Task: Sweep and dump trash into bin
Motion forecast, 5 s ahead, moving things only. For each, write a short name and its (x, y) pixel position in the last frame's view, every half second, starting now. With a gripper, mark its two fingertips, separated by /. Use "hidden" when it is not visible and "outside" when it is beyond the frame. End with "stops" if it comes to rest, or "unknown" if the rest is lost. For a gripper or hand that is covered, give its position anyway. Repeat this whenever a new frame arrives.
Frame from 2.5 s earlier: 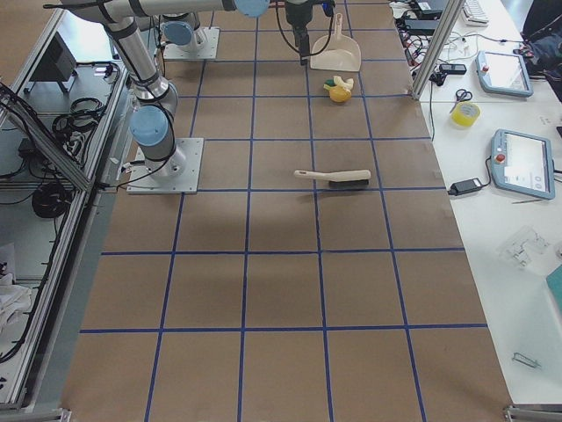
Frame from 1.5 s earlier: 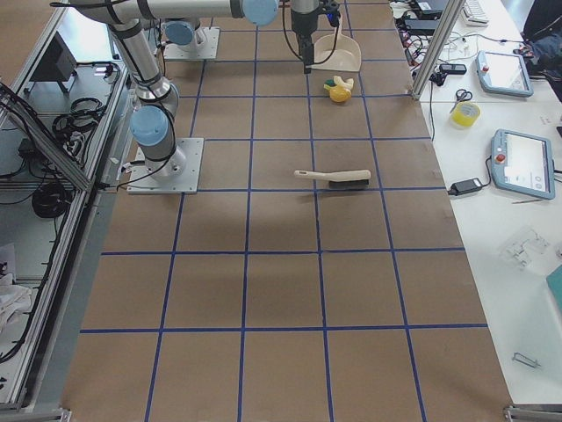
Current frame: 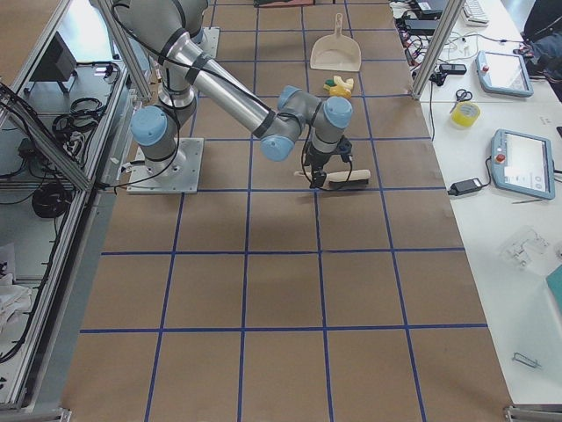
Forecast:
beige hand brush with black bristles: (339, 178) (339, 178) (339, 178) (339, 178) (339, 178) (339, 171) (338, 164) (337, 135) (333, 120) (329, 109) (325, 98)
robot's left gripper: (334, 7)/(316, 8) (342, 14)/(325, 12) (347, 19)/(330, 19) (346, 24)/(329, 24) (345, 27)/(329, 26) (342, 28)/(332, 27) stops
robot's right gripper: (306, 167)/(311, 188) (303, 169)/(308, 187) (302, 170)/(306, 187) (300, 171)/(304, 186) (299, 172)/(302, 184) (299, 175)/(301, 181) (299, 164)/(301, 170) (298, 131)/(299, 136) (300, 104)/(300, 108) (294, 90)/(294, 94) (292, 85)/(290, 89)

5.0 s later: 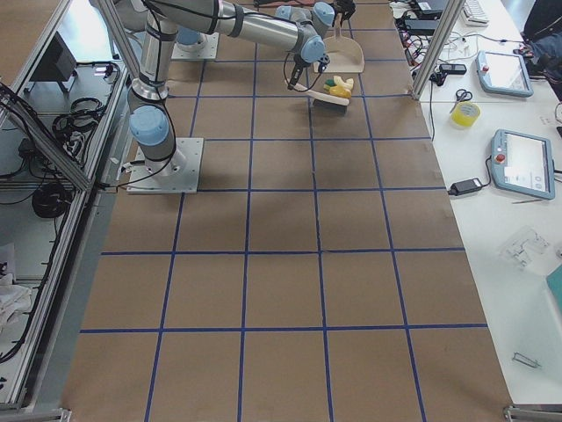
beige hand brush with black bristles: (325, 98) (325, 92) (326, 85) (327, 78) (328, 71) (328, 64) (326, 58) (333, 67) (341, 78) (345, 101) (346, 138)
beige dustpan: (339, 54) (339, 54) (339, 54) (339, 54) (339, 54) (339, 54) (339, 54) (340, 52) (342, 50) (339, 41) (332, 23)
yellow-orange toy potato: (340, 92) (339, 85) (338, 78) (336, 71) (336, 63) (336, 56) (337, 51) (338, 52) (339, 52) (337, 44) (331, 24)
pale curved bread piece: (344, 84) (346, 79) (348, 74) (350, 69) (352, 65) (353, 63) (353, 62) (354, 61) (356, 59) (353, 49) (347, 31)
green and yellow sponge: (329, 84) (328, 79) (326, 73) (325, 67) (324, 63) (323, 61) hidden hidden hidden (324, 49) (318, 29)
robot's left gripper: (341, 29)/(334, 28) (341, 28)/(334, 28) (341, 28)/(335, 28) (341, 29)/(335, 28) (341, 29)/(335, 28) (341, 29)/(334, 29) (341, 29)/(334, 29) (341, 29)/(334, 29) (341, 29)/(335, 29) (340, 23)/(334, 23) (335, 7)/(328, 7)
robot's right gripper: (291, 85)/(290, 89) (296, 80)/(294, 84) (293, 75)/(293, 78) (293, 71)/(292, 75) (293, 68)/(292, 71) (293, 60)/(293, 64) (292, 54)/(292, 58) (295, 59)/(295, 63) (302, 69)/(302, 73) (309, 89)/(308, 93) (304, 130)/(304, 136)

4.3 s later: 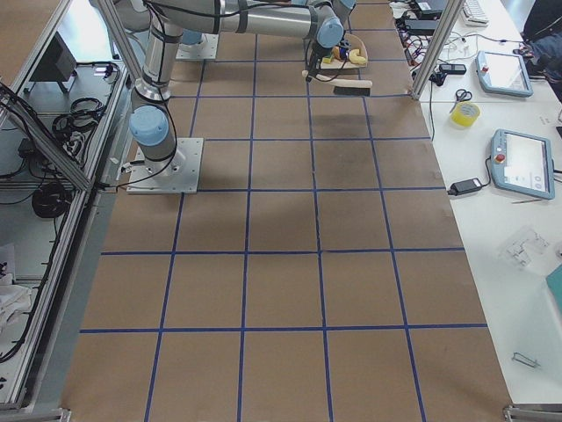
beige hand brush with black bristles: (345, 84) (346, 121) (346, 156) (344, 165) (342, 173) (341, 177) (340, 178) (337, 177) stops
beige dustpan: (342, 49) (335, 31) (328, 14) hidden hidden hidden hidden hidden hidden hidden hidden
yellow-orange toy potato: (340, 53) (333, 33) (328, 15) hidden hidden hidden hidden hidden hidden hidden hidden
pale curved bread piece: (357, 58) (350, 39) (343, 22) hidden hidden hidden hidden hidden hidden hidden hidden
green and yellow sponge: (328, 58) (321, 38) (314, 19) hidden hidden hidden hidden hidden hidden hidden hidden
robot's left gripper: (341, 27)/(335, 27) (337, 15)/(331, 15) outside outside outside outside outside outside outside stops
robot's right gripper: (308, 77)/(308, 81) (306, 110)/(306, 115) (304, 150)/(305, 156) (303, 167)/(303, 174) (300, 170)/(300, 176) (300, 170)/(300, 177) (300, 171)/(300, 177) (301, 171)/(301, 179) (301, 169)/(302, 180) (311, 164)/(312, 180) (320, 145)/(322, 166)

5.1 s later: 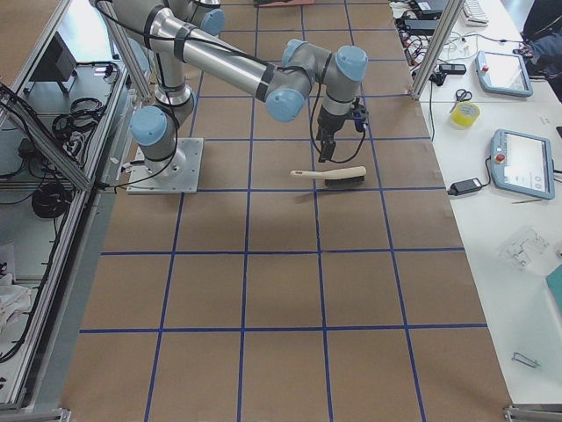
beige dustpan: hidden hidden hidden hidden hidden hidden hidden hidden hidden (334, 18) (343, 34)
robot's left gripper: outside outside outside outside outside outside outside outside outside outside/(330, 0) (343, 16)/(336, 16)
robot's right gripper: (319, 140)/(321, 161) (315, 114)/(317, 135) (315, 82)/(314, 100) (306, 56)/(304, 73) (305, 44)/(303, 60) (303, 38)/(302, 55) (299, 33)/(297, 50) (299, 32)/(298, 50) (298, 33)/(299, 51) (296, 37)/(297, 55) (296, 39)/(297, 56)

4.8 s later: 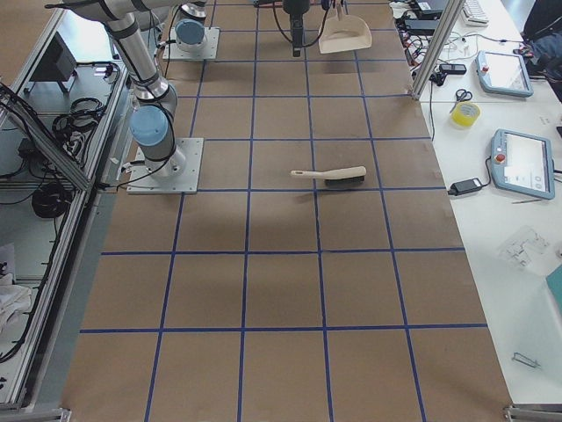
beige dustpan: (344, 32) (341, 39) (338, 46) (335, 52) stops
robot's left gripper: (342, 10)/(335, 11) (341, 23)/(335, 23) (339, 26)/(333, 25) (339, 26)/(332, 26) (344, 24)/(330, 24) (344, 15)/(330, 15) outside outside outside outside outside

